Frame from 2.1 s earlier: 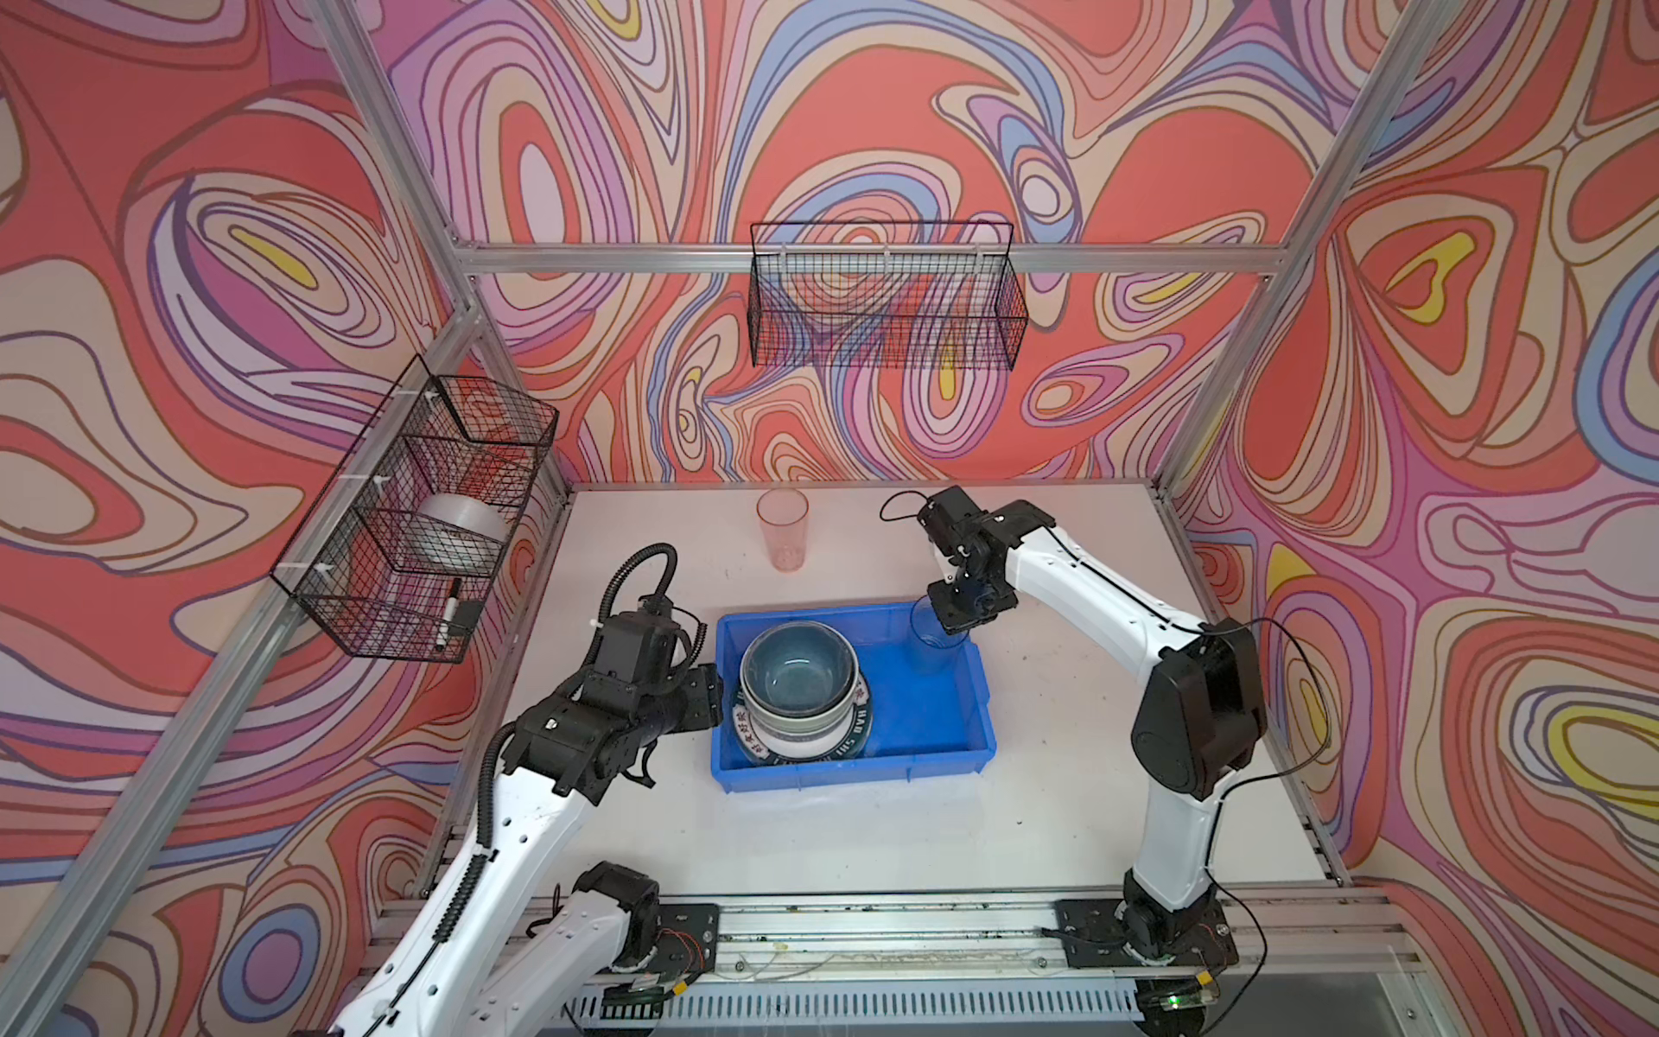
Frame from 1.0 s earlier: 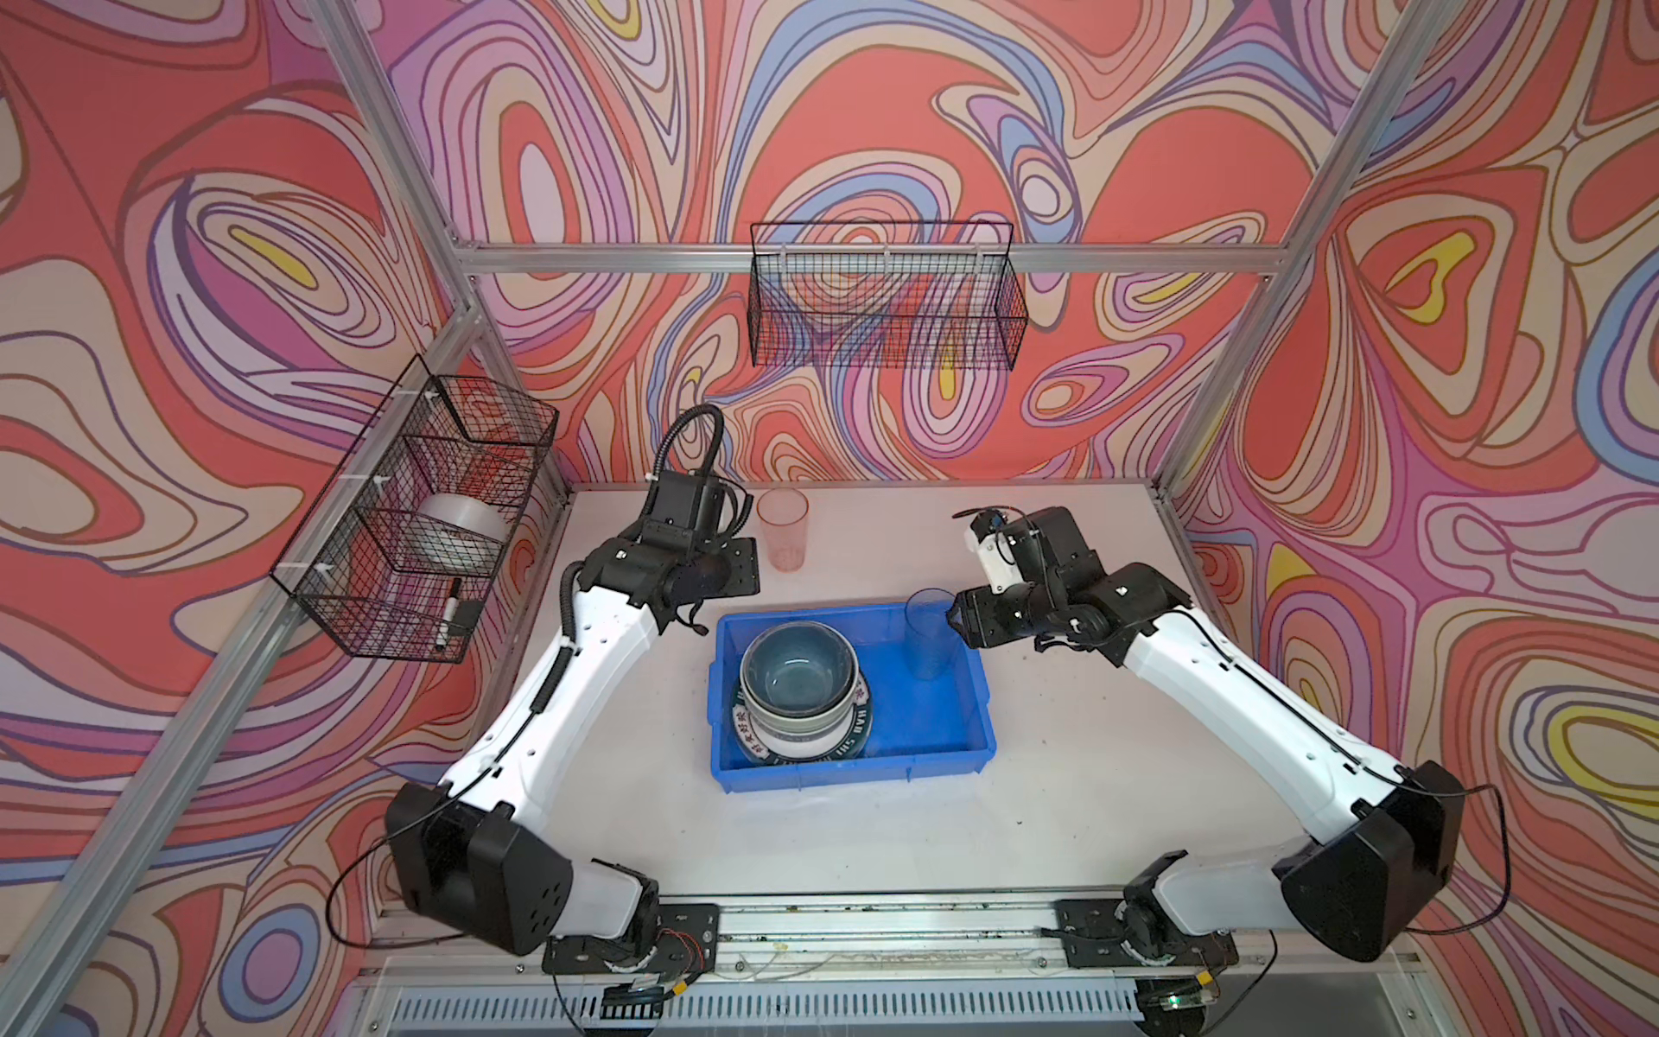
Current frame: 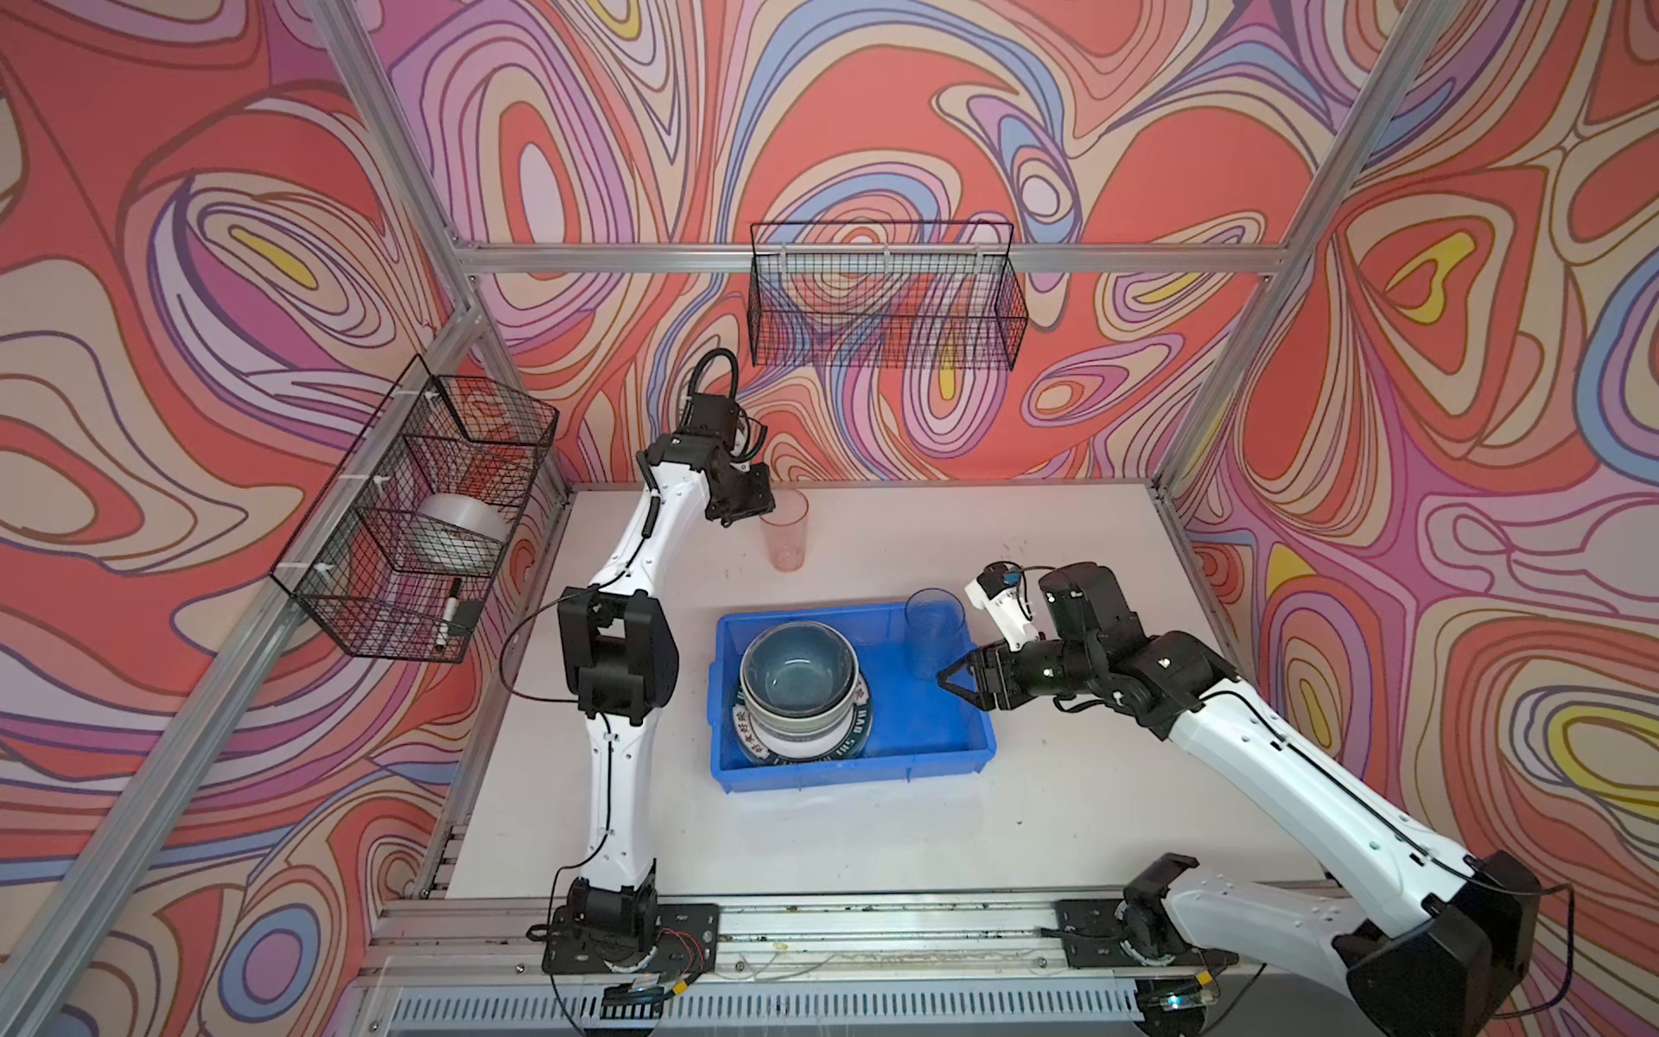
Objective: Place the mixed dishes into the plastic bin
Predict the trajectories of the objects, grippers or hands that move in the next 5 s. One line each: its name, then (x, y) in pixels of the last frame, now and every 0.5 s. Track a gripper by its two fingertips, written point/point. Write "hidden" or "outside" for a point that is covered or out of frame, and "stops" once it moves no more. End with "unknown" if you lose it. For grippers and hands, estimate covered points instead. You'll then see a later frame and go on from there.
pink translucent cup: (783, 529) (783, 530) (785, 536) (787, 536) (785, 525) (785, 544) (783, 575) (786, 592) (793, 595) (799, 598) (811, 604)
robot's left gripper: (756, 508)/(775, 503) (756, 518)/(773, 513) (761, 538)/(769, 536) (761, 542)/(764, 541) (749, 519)/(753, 518) (766, 554)/(770, 554) (758, 578)/(762, 578) (759, 582)/(764, 582) (761, 586)/(772, 586) (770, 589)/(788, 589) (780, 604)/(804, 603)
robot's right gripper: (939, 679)/(967, 669) (934, 678)/(960, 669) (934, 677)/(959, 669) (934, 676)/(958, 670) (933, 639)/(957, 633) (860, 593)/(887, 581) (806, 586)/(835, 575) (794, 570)/(819, 562) (809, 576)/(820, 572) (823, 583)/(829, 582) (829, 590)/(833, 589)

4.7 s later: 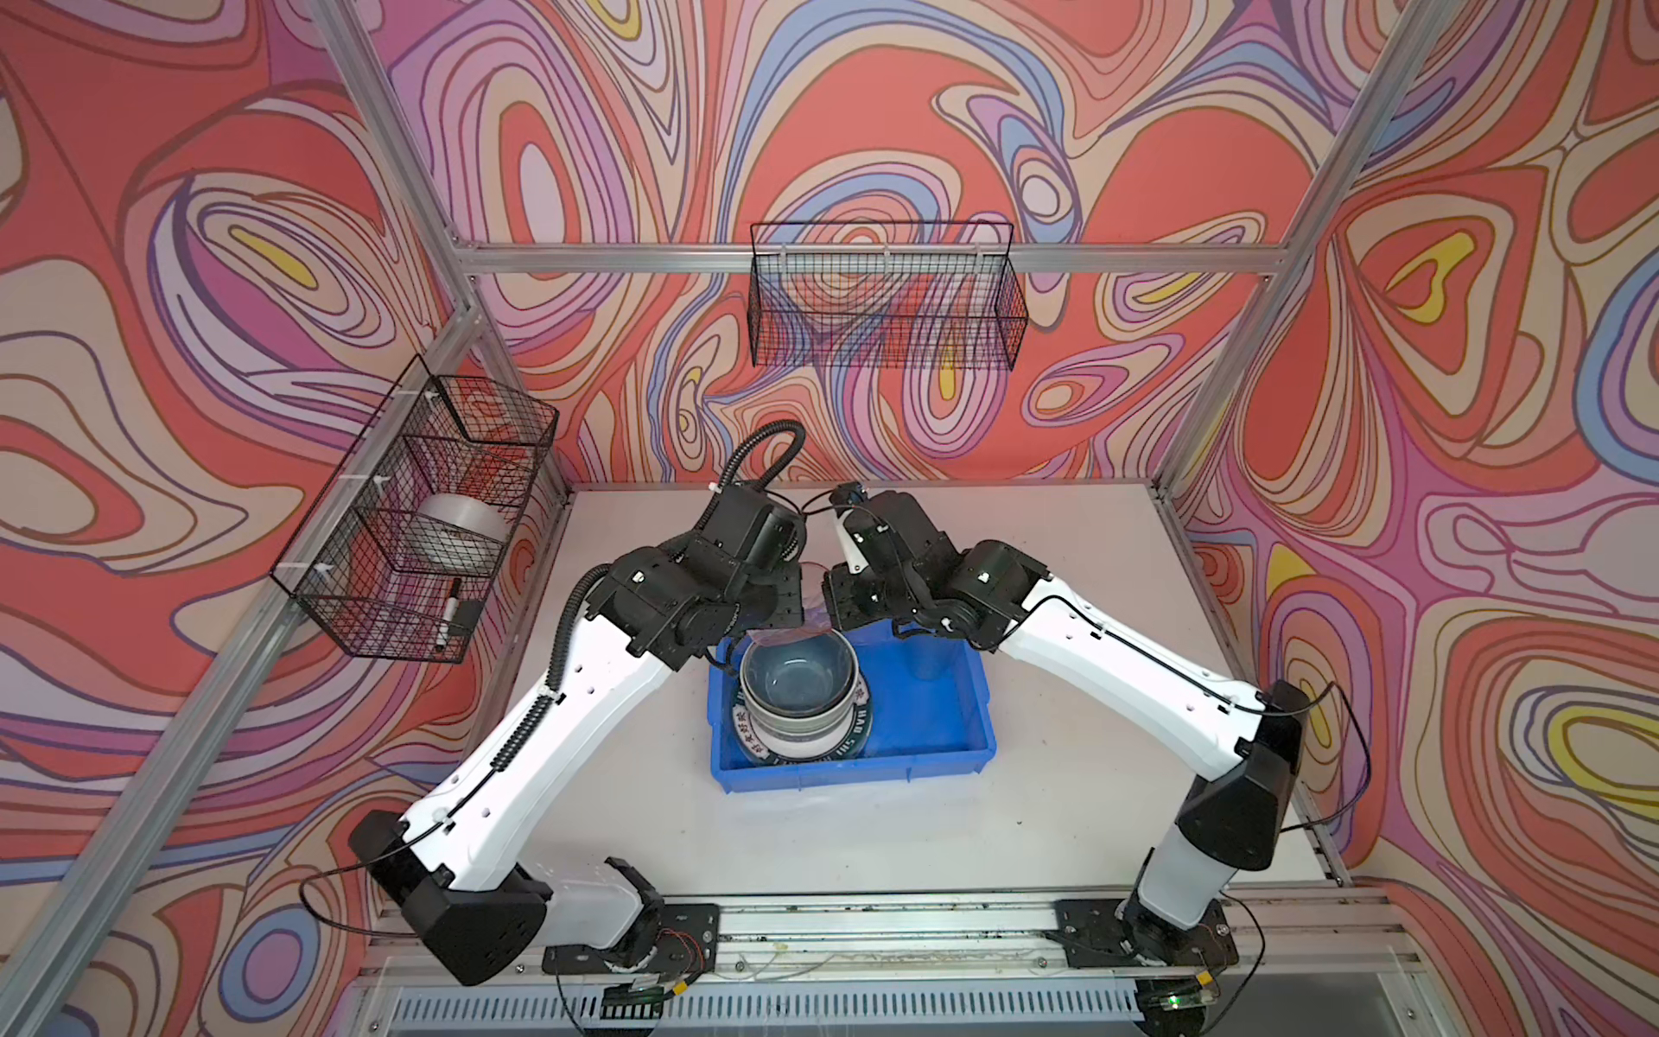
pink translucent cup: (801, 599) (817, 607) (869, 624) (928, 675) (952, 705) stops
robot's left gripper: (771, 592)/(791, 591) (784, 610)/(808, 609) (746, 639)/(781, 639) (686, 662)/(748, 663) (648, 673)/(722, 668) (654, 674)/(726, 669) (656, 680)/(727, 674) (646, 671)/(720, 665) (618, 627)/(693, 622) stops
robot's right gripper: (825, 588)/(830, 586) (835, 596)/(839, 595) (893, 600)/(898, 599) (977, 657)/(981, 655) (981, 694)/(985, 692) (980, 701)/(984, 700) (978, 705)/(986, 703) (965, 669)/(999, 660) (1000, 564)/(1073, 560) (1068, 580)/(1135, 594) (1080, 608)/(1141, 628)

